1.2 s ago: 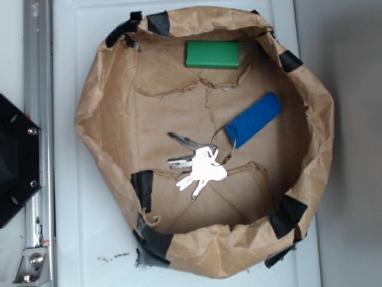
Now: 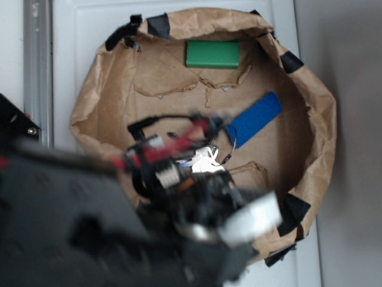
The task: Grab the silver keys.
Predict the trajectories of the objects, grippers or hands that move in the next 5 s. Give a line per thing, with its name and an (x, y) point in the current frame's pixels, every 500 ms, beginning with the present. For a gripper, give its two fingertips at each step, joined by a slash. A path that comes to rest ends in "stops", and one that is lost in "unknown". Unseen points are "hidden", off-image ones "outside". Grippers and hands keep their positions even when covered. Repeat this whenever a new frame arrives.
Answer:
robot's right gripper: (154, 161)/(185, 220) (153, 113)/(183, 175) (167, 139)/(197, 192) (194, 130)/(227, 179) (206, 116)/(242, 166) (207, 115)/(243, 165) (209, 115)/(242, 165) (204, 113)/(233, 162) (195, 120)/(223, 166) (194, 141)/(226, 184) (204, 146)/(241, 185)

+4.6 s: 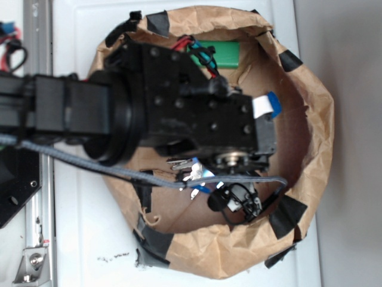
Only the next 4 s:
silver keys on a ring: (202, 163) (202, 163) (202, 163) (204, 164) (206, 165) (207, 169) hidden hidden hidden
robot's right gripper: (195, 144)/(229, 186) (207, 143)/(245, 181) (208, 145)/(245, 181) (209, 149)/(244, 184) (221, 155)/(239, 172) (222, 159)/(232, 169) (221, 146)/(231, 157) (218, 93)/(228, 110) (194, 90)/(203, 107)

